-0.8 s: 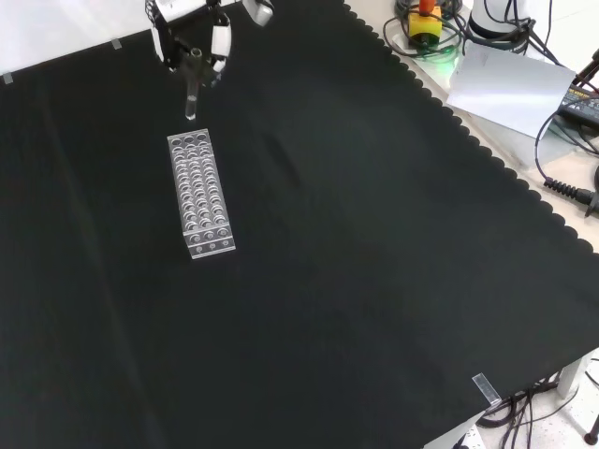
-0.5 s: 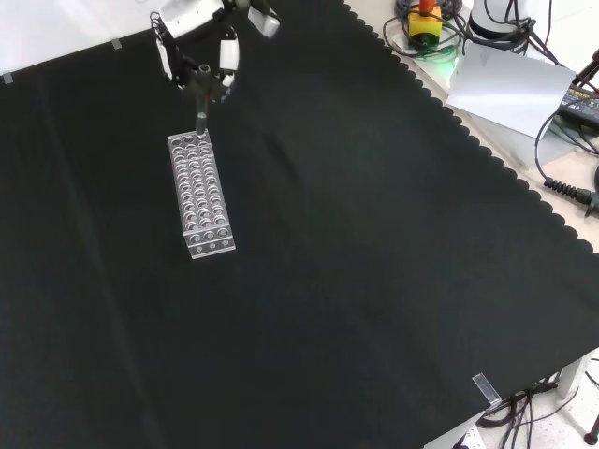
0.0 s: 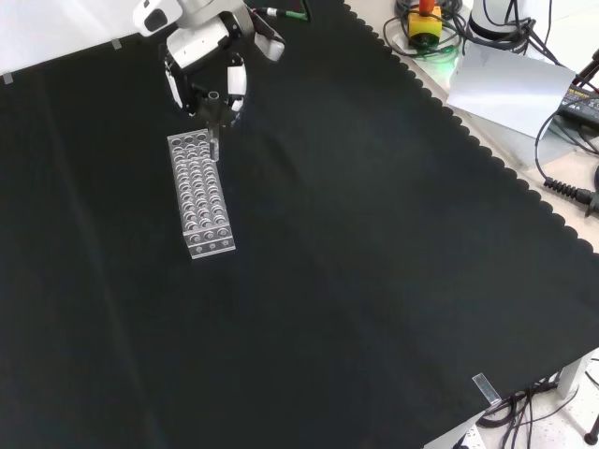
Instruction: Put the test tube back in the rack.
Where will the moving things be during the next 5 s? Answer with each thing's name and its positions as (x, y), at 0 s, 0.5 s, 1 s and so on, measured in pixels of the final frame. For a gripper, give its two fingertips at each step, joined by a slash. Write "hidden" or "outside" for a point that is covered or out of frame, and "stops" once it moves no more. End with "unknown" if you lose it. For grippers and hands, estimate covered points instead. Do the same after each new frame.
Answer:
clear glass test tube: (213, 126) (210, 141) (208, 146) (206, 151) (205, 158) (205, 168) (206, 175) (207, 176) (212, 186) (214, 189) (215, 190)
robot gripper: (205, 116)/(226, 121) (199, 132)/(220, 136) (196, 138)/(217, 141) (194, 143)/(214, 146) (192, 151)/(212, 152) (191, 161)/(211, 162) (191, 167)/(211, 168) (193, 168)/(212, 169) (200, 182)/(220, 182) (185, 186)/(220, 181) (166, 182)/(216, 170)

